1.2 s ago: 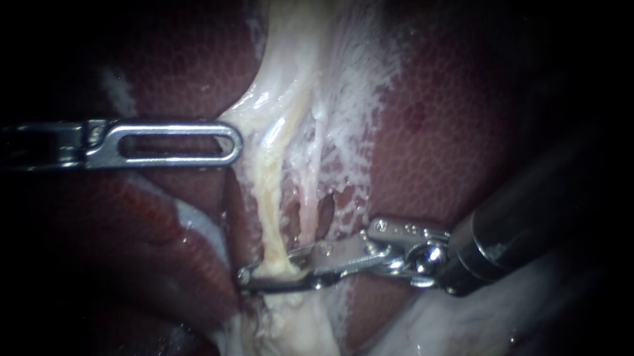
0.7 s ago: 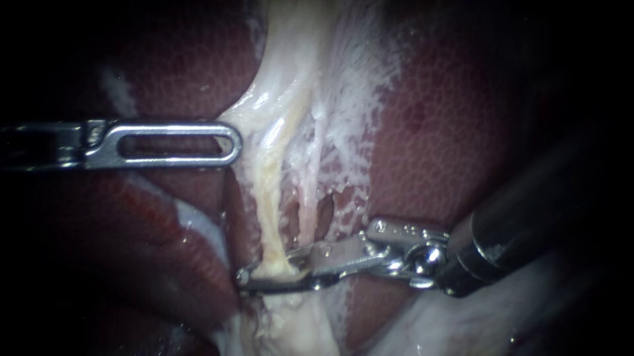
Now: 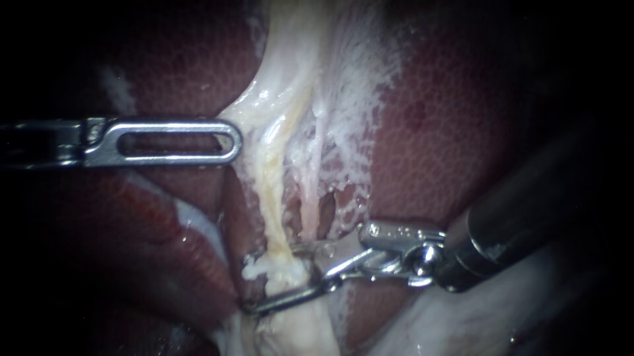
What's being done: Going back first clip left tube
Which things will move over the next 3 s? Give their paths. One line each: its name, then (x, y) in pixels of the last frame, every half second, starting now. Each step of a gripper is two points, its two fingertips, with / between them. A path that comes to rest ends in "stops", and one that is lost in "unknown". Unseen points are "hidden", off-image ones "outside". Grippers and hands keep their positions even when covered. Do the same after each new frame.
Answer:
white surgical clip: (274, 266) (274, 267) (274, 268) (274, 268) (274, 268) (277, 269) (285, 273)
pale gallbladder with tubes: (281, 130) (281, 130) (281, 130) (281, 130) (281, 130) (284, 131) (295, 138)
left gripper: (242, 140)/(239, 144) (241, 140)/(238, 144) (241, 140)/(238, 144) (241, 140)/(238, 144) (240, 139)/(237, 143) (246, 143)/(243, 147) (265, 159)/(261, 163)
right gripper: (251, 259)/(247, 310) (248, 255)/(248, 310) (254, 247)/(259, 307) (307, 216)/(315, 280) (386, 162)/(396, 233) (394, 156)/(404, 228) (393, 158)/(404, 230)

